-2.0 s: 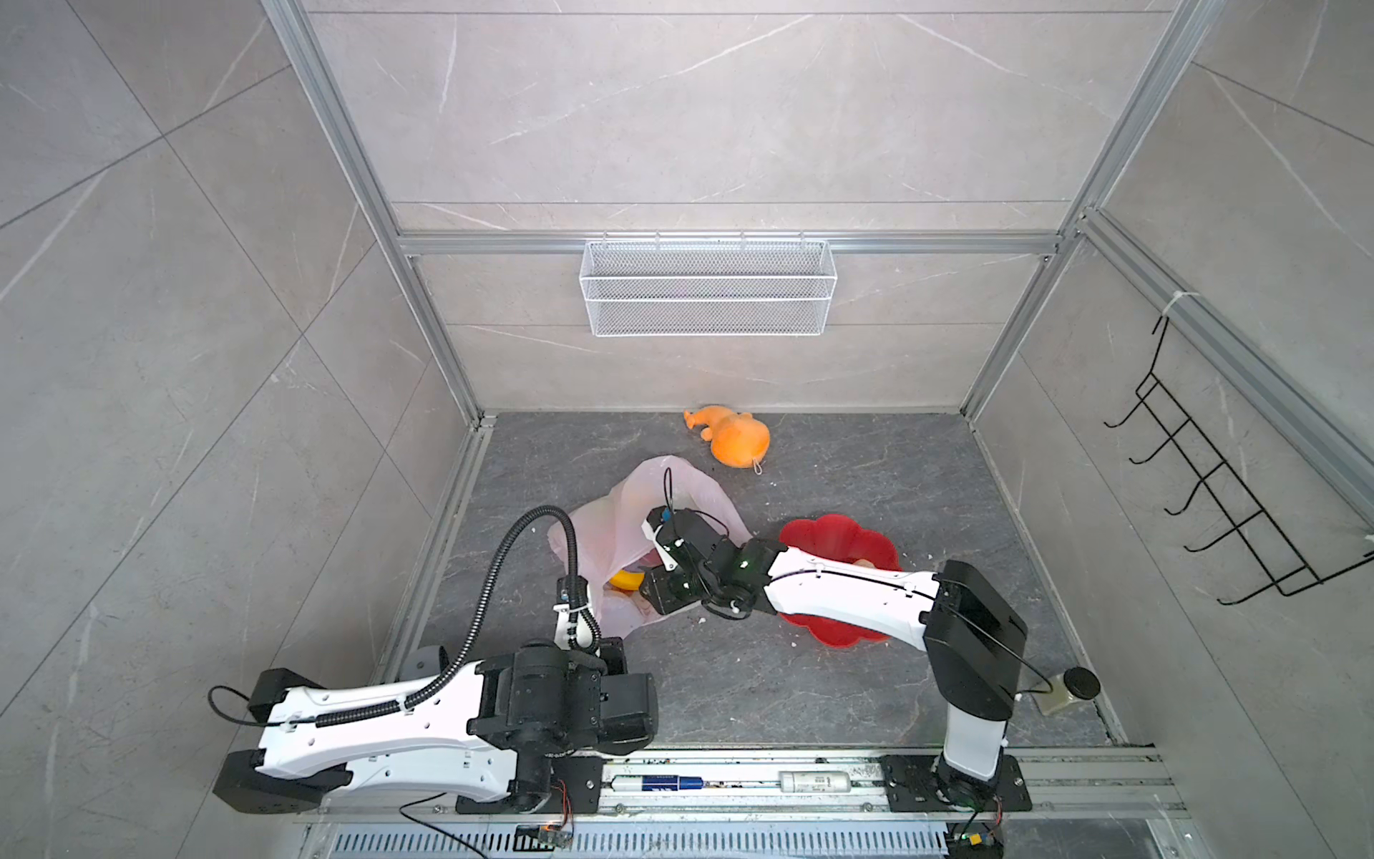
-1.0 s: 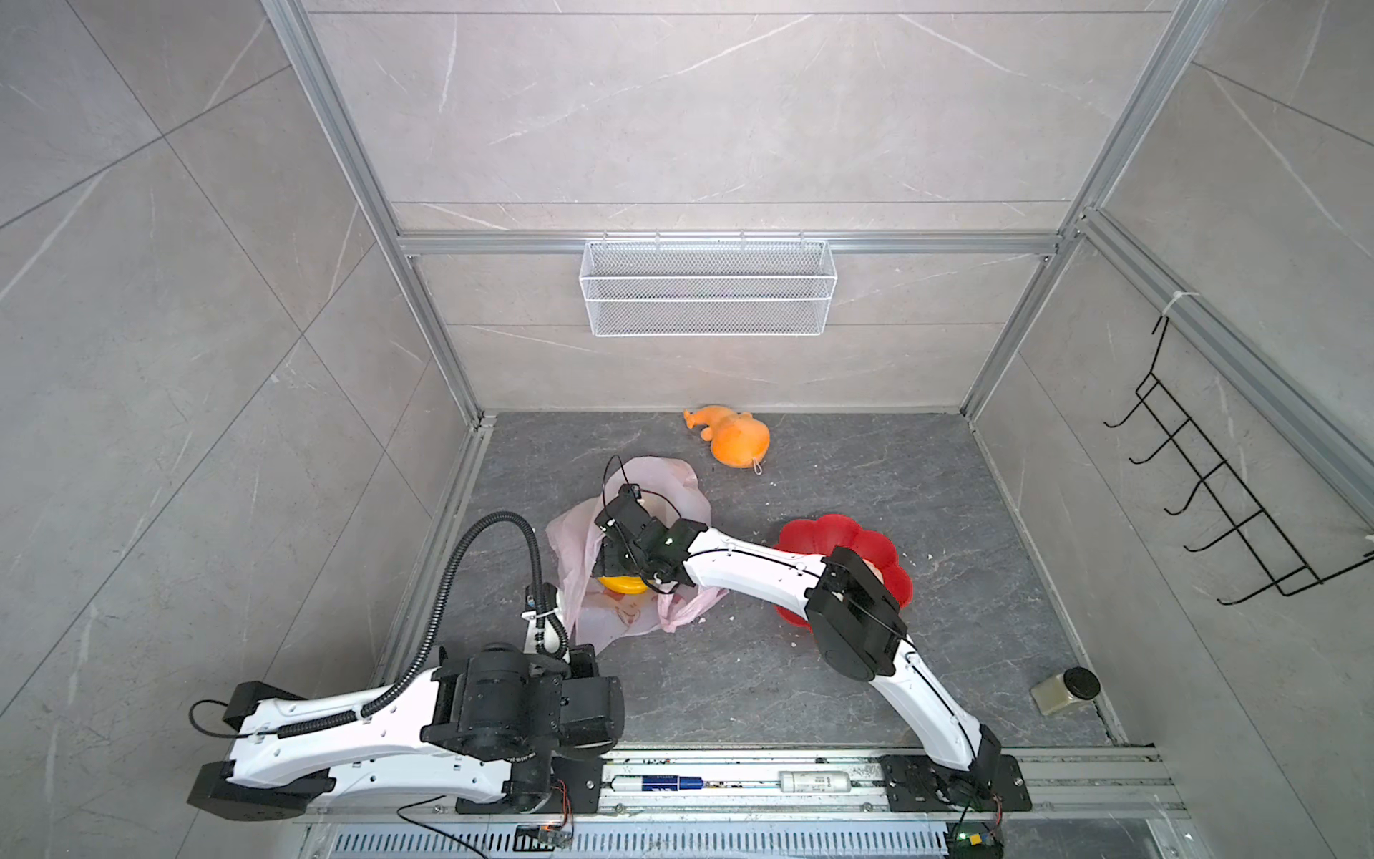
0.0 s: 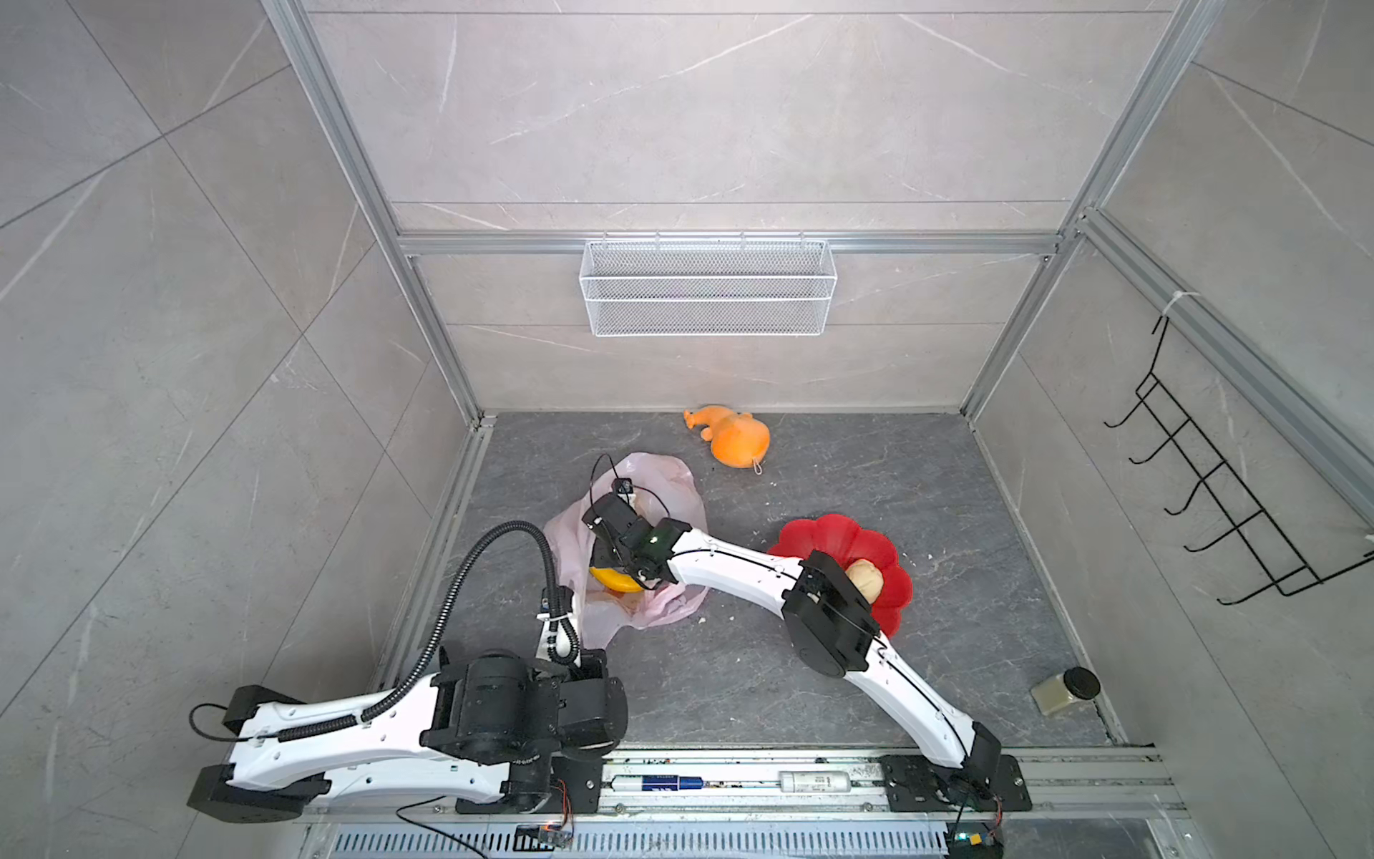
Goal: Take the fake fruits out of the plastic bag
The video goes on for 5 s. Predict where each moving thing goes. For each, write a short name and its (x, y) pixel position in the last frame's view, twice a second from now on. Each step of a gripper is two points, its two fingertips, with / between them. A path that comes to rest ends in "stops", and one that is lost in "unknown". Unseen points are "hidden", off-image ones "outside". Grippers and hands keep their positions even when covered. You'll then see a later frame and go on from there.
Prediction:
red fake apple: hidden hidden hidden (637, 576) (709, 571) (803, 549) (839, 540) (838, 546) (837, 551) hidden hidden
robot's left gripper: (590, 659)/(591, 659) (593, 658)/(594, 658) (584, 649)/(586, 648) (584, 651)/(585, 650) (582, 647)/(583, 647) (588, 642)/(589, 642) (590, 637)/(592, 637) stops
robot's right gripper: (586, 543)/(631, 540) (598, 539)/(633, 538) (608, 564)/(641, 559) (623, 581)/(655, 571) (681, 585)/(712, 568) (808, 550)/(842, 547) (827, 549)/(860, 552) (825, 556)/(857, 558) (822, 557)/(862, 558) (820, 541)/(865, 536) (687, 561)/(722, 543)

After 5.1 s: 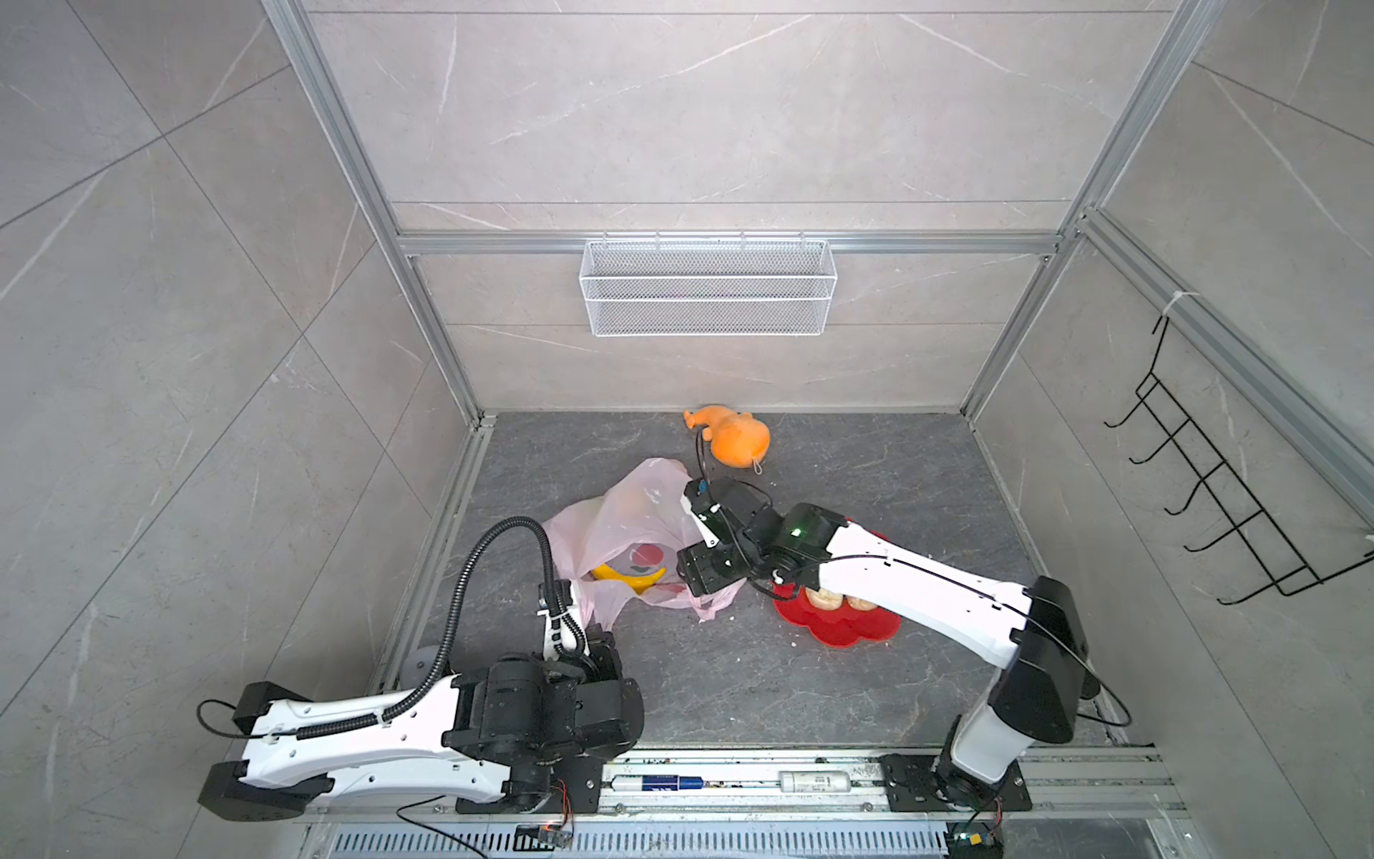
yellow fake lemon: hidden hidden hidden hidden hidden hidden hidden (660, 562) (666, 567) (631, 569) (633, 581)
robot's left gripper: (599, 631)/(600, 630) (601, 630)/(602, 630) (598, 629)/(599, 629) (596, 629)/(597, 629) (591, 630)/(592, 630) (588, 631)/(589, 631) (595, 626)/(596, 626) (614, 626)/(615, 626) (596, 601)/(597, 600) (569, 541)/(571, 541) (632, 614)/(634, 614)
robot's right gripper: (680, 572)/(715, 555) (674, 576)/(715, 563) (673, 560)/(712, 554) (676, 571)/(717, 565) (684, 573)/(726, 567) (681, 559)/(701, 557) (667, 492)/(668, 492) (658, 476)/(659, 475) (649, 468)/(650, 467) (637, 433)/(638, 433) (690, 552)/(696, 548)

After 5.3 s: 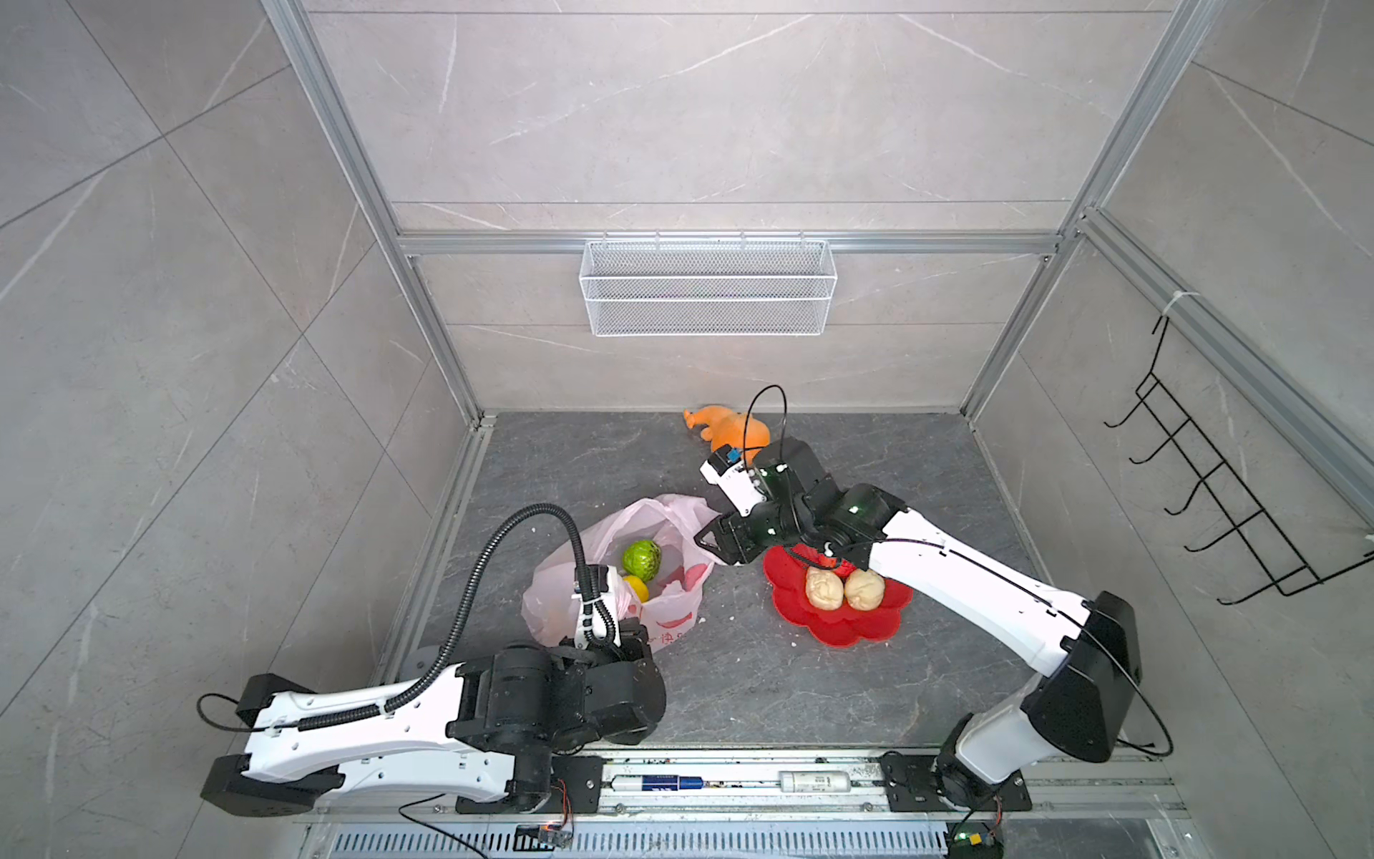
yellow fake banana: (618, 597) (616, 598) (617, 601) (633, 616) (616, 619) (598, 623) (597, 623) (612, 618) (617, 609) (618, 600) (601, 610)
green fake fruit: (640, 558) (639, 558) (638, 559) (633, 567) (611, 571) (588, 575) (608, 571) (635, 554) hidden (636, 554) (627, 550)
yellow fake lemon: (633, 588) (631, 589) (630, 591) (631, 593) (618, 592) (604, 591) (607, 588) (613, 588) (618, 589) (615, 579) (608, 573)
robot's left gripper: (635, 624)/(637, 624) (634, 628)/(636, 628) (633, 629)/(635, 629) (600, 635)/(601, 635) (571, 639)/(572, 639) (569, 640)/(570, 640) (577, 667)/(578, 666) (564, 679)/(565, 678) (553, 679)/(554, 678) (553, 653)/(554, 652) (534, 672)/(534, 671)
robot's right gripper: (696, 541)/(718, 525) (731, 539)/(744, 528) (649, 581)/(659, 575) (648, 655)/(657, 650) (579, 663)/(588, 658) (591, 647)/(602, 642) (625, 631)/(638, 625) (652, 637)/(666, 633) (639, 615)/(651, 613) (636, 597)/(652, 593) (617, 598)/(641, 588)

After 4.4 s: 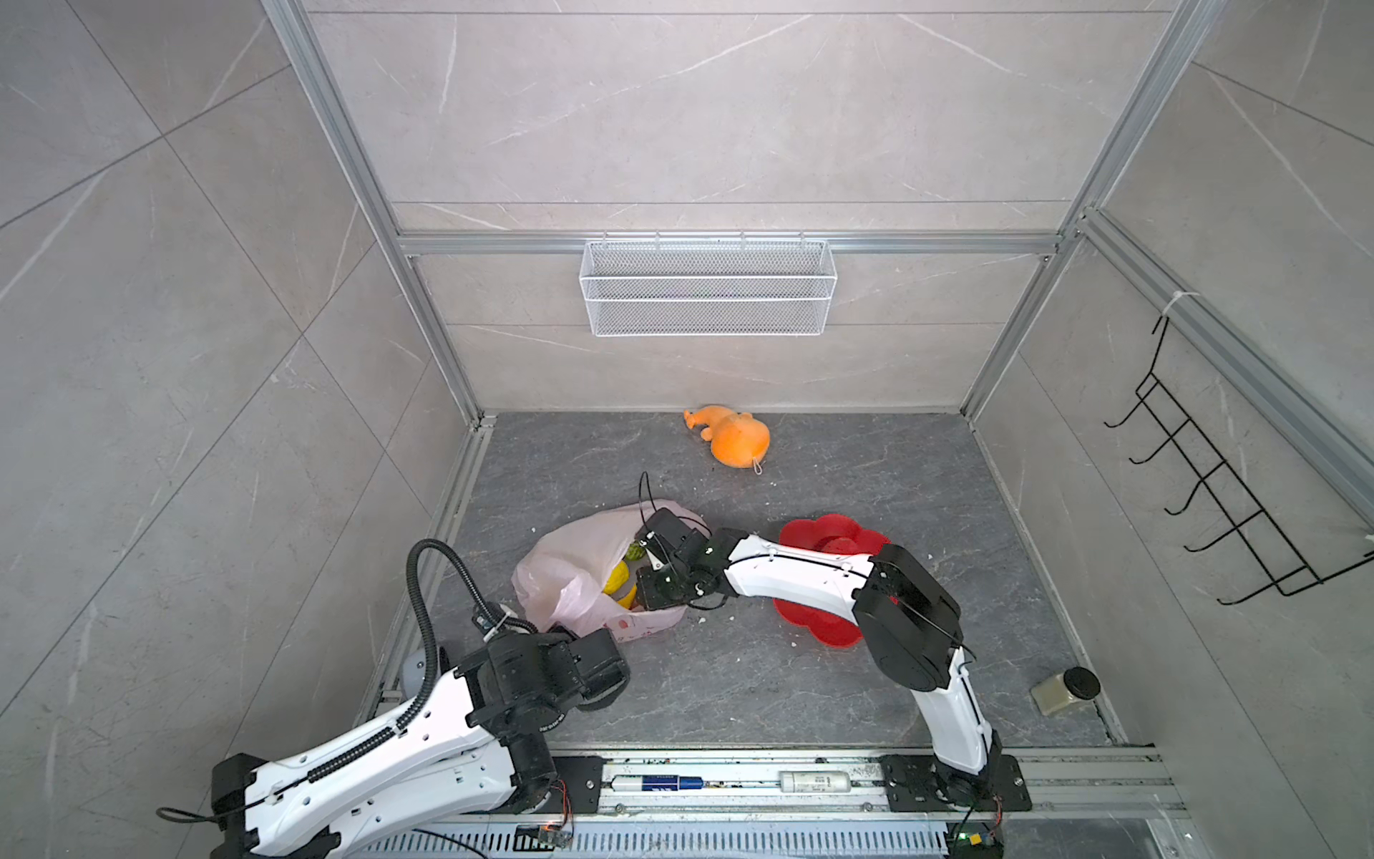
green fake fruit: (638, 554) (628, 550) (597, 565) (593, 573) (605, 565) (631, 547) (638, 543) hidden hidden hidden hidden
robot's left gripper: (555, 653)/(556, 652) (534, 669)/(535, 667) (536, 675)/(536, 674) (536, 667)/(538, 666) (558, 644)/(560, 643) (579, 642)/(580, 641) (582, 695)/(584, 694) (580, 707)/(581, 706) (592, 701)/(593, 700) stops
robot's right gripper: (637, 599)/(652, 596) (622, 600)/(643, 592) (589, 571)/(623, 558) (607, 561)/(644, 551) (618, 550)/(658, 545) (629, 562)/(669, 557) (628, 555)/(669, 548) (611, 539)/(652, 534) (601, 536)/(641, 532) stops

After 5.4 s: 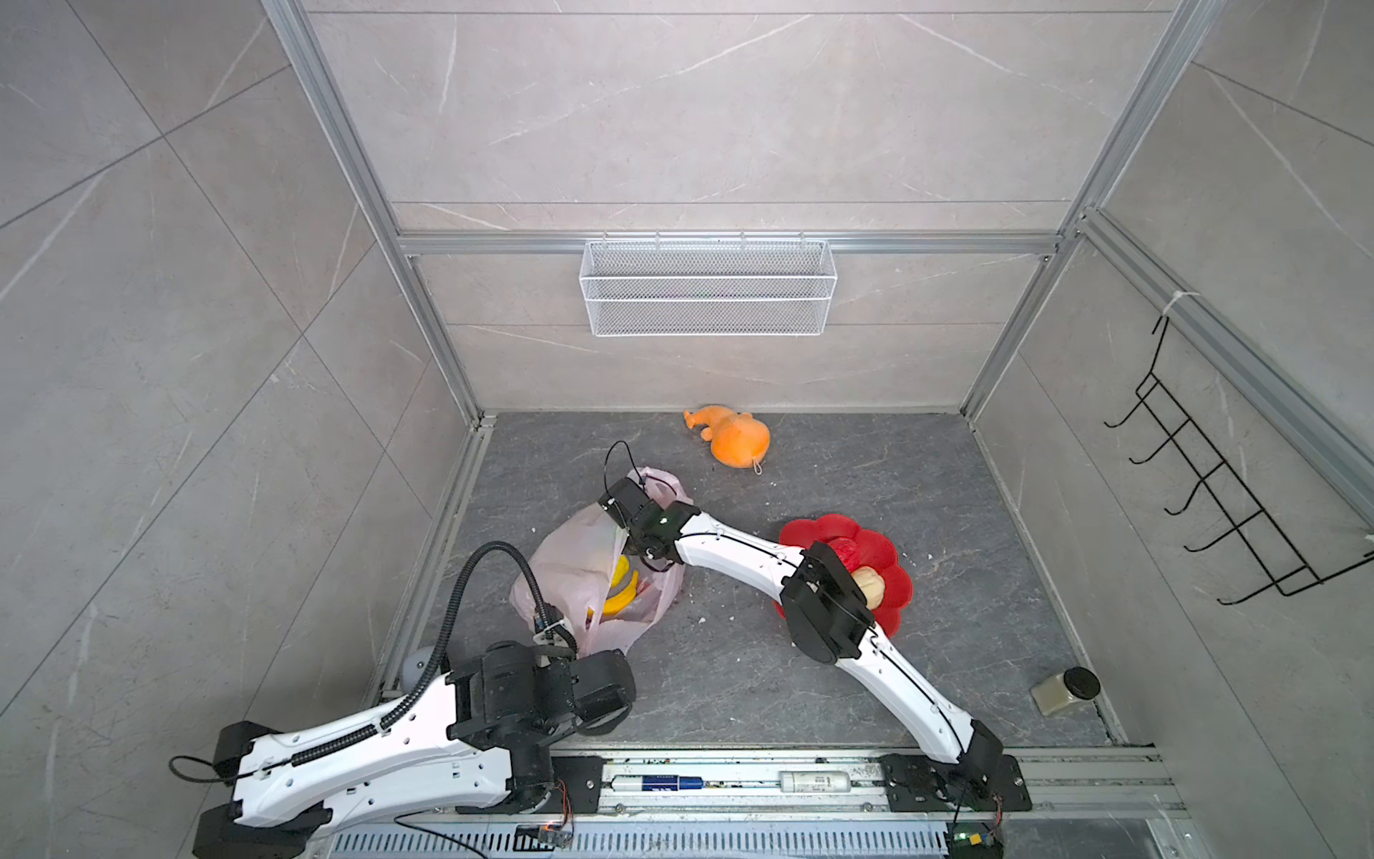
green fake fruit: hidden hidden hidden hidden (635, 545) (668, 565) (780, 547) (800, 550) (799, 555) stops
robot's left gripper: (597, 695)/(598, 695) (599, 694)/(600, 694) (596, 687)/(598, 686) (598, 669)/(599, 668) (601, 661)/(602, 660) (597, 654)/(598, 654) (598, 657)/(599, 656) (600, 660)/(601, 659) stops
robot's right gripper: (605, 535)/(640, 536) (605, 533)/(638, 534) (608, 535)/(640, 533) (616, 550)/(648, 544) (623, 559)/(654, 549) (659, 580)/(691, 567) (778, 544)/(814, 539) (786, 564)/(820, 560) (788, 568)/(821, 563) (789, 568)/(827, 561) (793, 556)/(832, 549)

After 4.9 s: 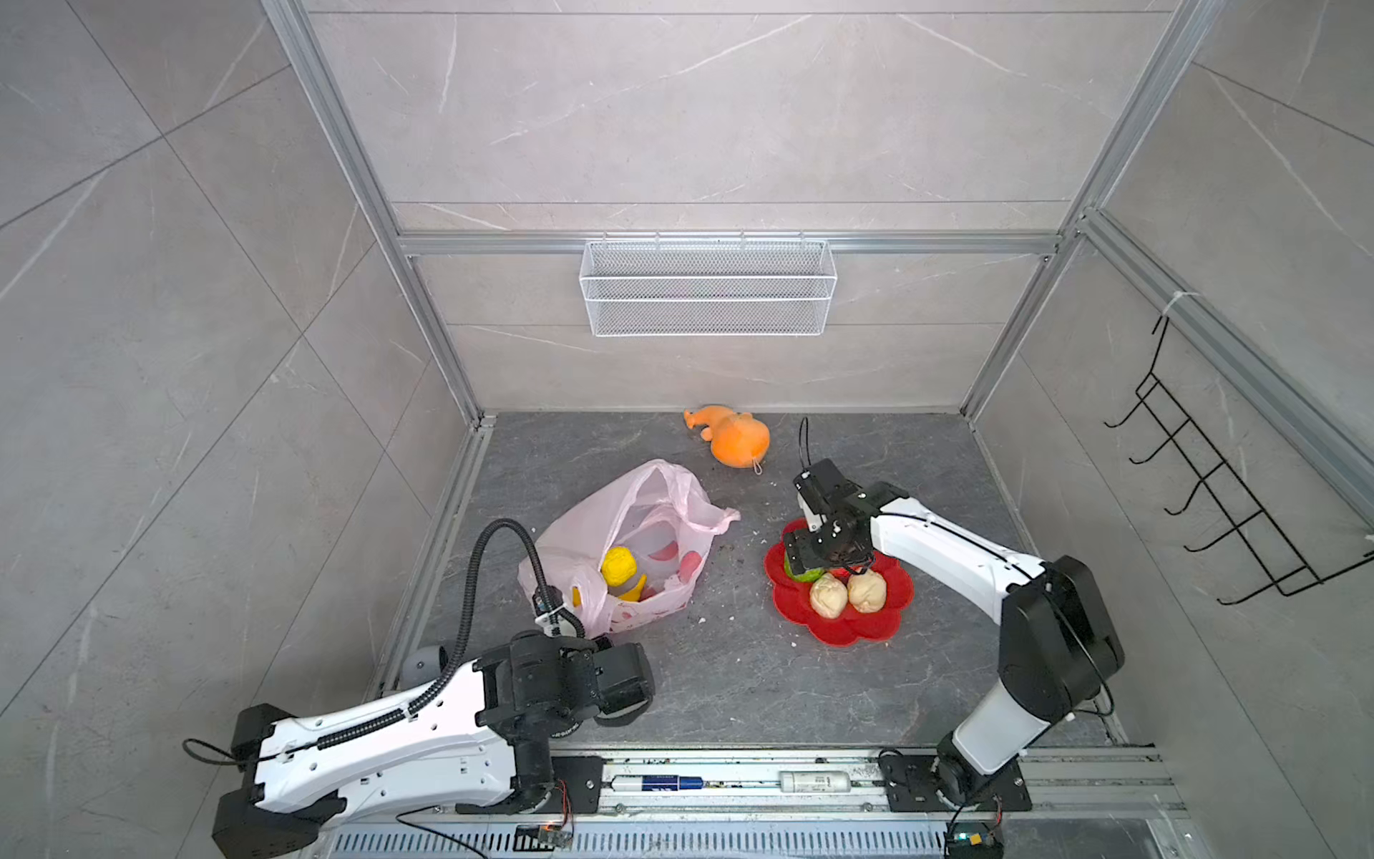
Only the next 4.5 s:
pink plastic bag: (623, 548) (620, 558) (612, 562) (608, 563) (605, 561) (601, 559) stops
robot's left gripper: (595, 662)/(596, 661) (567, 697)/(568, 697) (568, 699)/(570, 698) (567, 699)/(568, 699) (565, 703)/(566, 702) (563, 688)/(564, 688) (560, 672)/(561, 671) stops
robot's right gripper: (792, 563)/(833, 555) (731, 543)/(756, 531) (638, 578)/(658, 566) (620, 586)/(643, 574) (612, 561)/(645, 544) (606, 564)/(638, 546) (584, 579)/(618, 555) stops

